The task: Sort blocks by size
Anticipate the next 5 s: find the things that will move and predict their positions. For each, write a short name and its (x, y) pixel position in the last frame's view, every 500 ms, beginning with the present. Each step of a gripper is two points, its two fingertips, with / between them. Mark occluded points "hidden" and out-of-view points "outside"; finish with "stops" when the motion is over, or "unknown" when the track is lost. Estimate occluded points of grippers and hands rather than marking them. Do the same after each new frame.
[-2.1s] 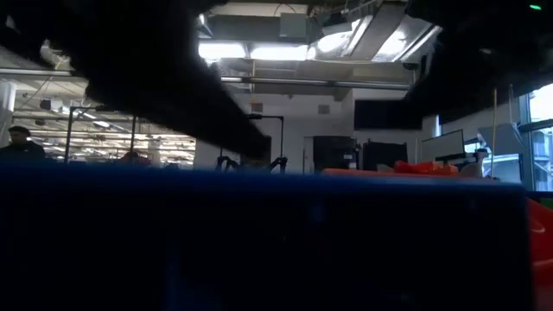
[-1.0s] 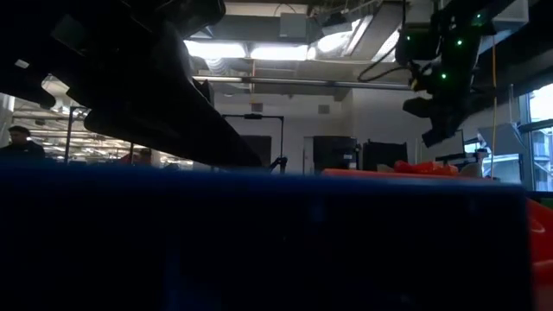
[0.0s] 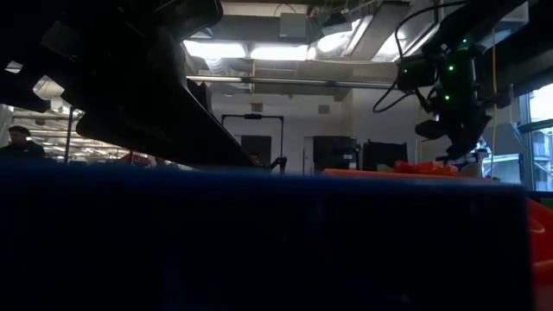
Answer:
robot's left gripper: (257, 170)/(255, 173) (257, 170)/(255, 173) (256, 170)/(253, 173) (259, 168)/(256, 170) (247, 146)/(198, 108) (246, 178)/(199, 146) (268, 199)/(242, 186) (300, 186)/(311, 183) (304, 186)/(319, 181) stops
robot's right gripper: (463, 152)/(470, 149) (457, 155)/(470, 150) (456, 150)/(471, 143) (424, 126)/(436, 124) (394, 76)/(399, 85) (405, 103)/(407, 108) (398, 105)/(401, 110) (392, 98)/(396, 105) (379, 131)/(380, 137) (343, 190)/(343, 190) (335, 216)/(339, 210)

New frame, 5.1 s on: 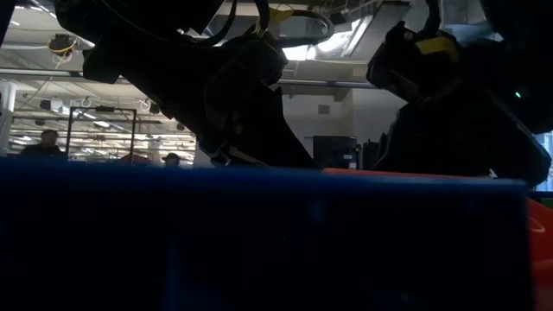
dark blue long block: hidden hidden hidden (366, 99) (383, 108) (410, 123) (437, 138) (447, 148) hidden hidden hidden
robot's left gripper: (304, 185)/(319, 180) (305, 181)/(318, 175) (264, 146)/(271, 143) (240, 164)/(246, 166) (240, 165)/(246, 166) (239, 165)/(245, 167) (240, 165)/(245, 167) (239, 165)/(245, 167) (239, 165)/(244, 167) (240, 164)/(246, 165) (252, 139)/(255, 135)
robot's right gripper: (335, 215)/(338, 210) (333, 215)/(335, 211) (336, 210)/(338, 207) (359, 131)/(362, 130) (391, 99)/(395, 97) (425, 128)/(431, 124) (444, 141)/(452, 138) (443, 153)/(452, 149) (445, 156)/(456, 150) (433, 144)/(450, 136) (390, 98)/(402, 98)

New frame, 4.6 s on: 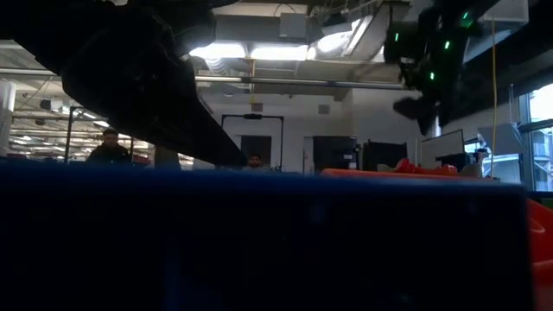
blue plastic bin: (261, 242) (261, 242) (261, 242) (261, 242) (265, 241) (275, 240) (261, 224) (257, 219) stops
robot's left gripper: (241, 163)/(246, 165) (255, 134)/(254, 127) (227, 109)/(174, 67) (191, 126)/(43, 67) (179, 226)/(23, 222) (187, 238)/(110, 241) (156, 239)/(155, 239) (219, 161)/(204, 155) (335, 136)/(310, 96) (315, 211)/(292, 210) (250, 172)/(247, 173)
robot's right gripper: (423, 133)/(439, 127) (386, 88)/(396, 90) (395, 62)/(392, 74) (389, 90)/(383, 102) stops

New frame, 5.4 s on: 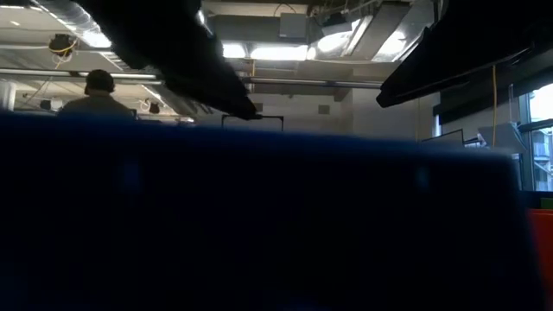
robot's left gripper: (255, 113)/(245, 99) (267, 142)/(231, 146) (275, 195)/(235, 200) (283, 199)/(285, 196) (282, 162)/(265, 167) (281, 183)/(256, 186) (282, 193)/(261, 198) (273, 193)/(263, 186) (286, 185)/(271, 186) (279, 233)/(262, 243) (309, 153)/(304, 152)

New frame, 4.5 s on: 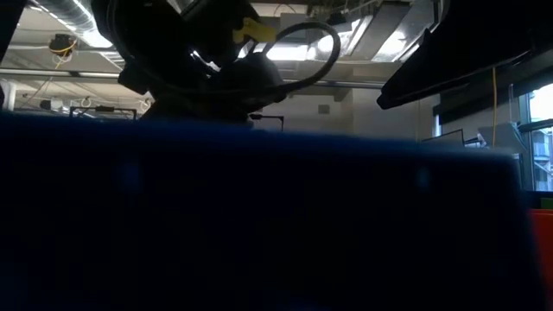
red long block: hidden hidden hidden (327, 14) (321, 8) (321, 7) (347, 29) (373, 51) (391, 96) (401, 130) hidden
robot's left gripper: (279, 233)/(262, 243) (309, 153)/(304, 152) (337, 32)/(334, 21) (343, 15)/(340, 3) (342, 15)/(339, 2) outside (324, 6)/outside (291, 69)/(286, 51) (289, 75)/(286, 58) stops
robot's right gripper: (387, 95)/(383, 105) (393, 95)/(385, 106) (354, 12)/(353, 30) outside/(341, 8) outside/(342, 6) outside outside/(346, 2) (384, 47)/(387, 48) (405, 100)/(412, 95) (399, 128)/(406, 124) (394, 147)/(402, 144)

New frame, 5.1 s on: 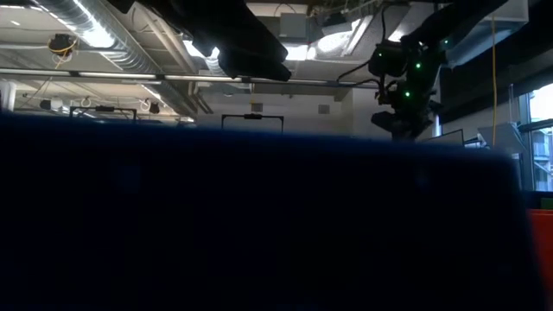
red plastic block: (541, 251) (541, 251) (541, 251) (541, 251) (541, 251) (541, 251) (541, 251) (544, 238) (545, 242) (543, 228) (538, 168)
robot's left gripper: (289, 76)/(286, 59) (289, 76)/(286, 60) (289, 76)/(286, 60) (297, 43)/(291, 14) (336, 48)/(332, 7) (402, 147)/(404, 136) (500, 175)/(527, 166) (513, 218)/(544, 225) (523, 201)/outside (544, 243)/outside outside
robot's right gripper: (396, 150)/(404, 147) (391, 157)/(405, 152) (382, 131)/(395, 128) (374, 85)/(377, 94) (472, 44)/(446, 75) (489, 38)/(459, 70) (483, 50)/(456, 76) stops

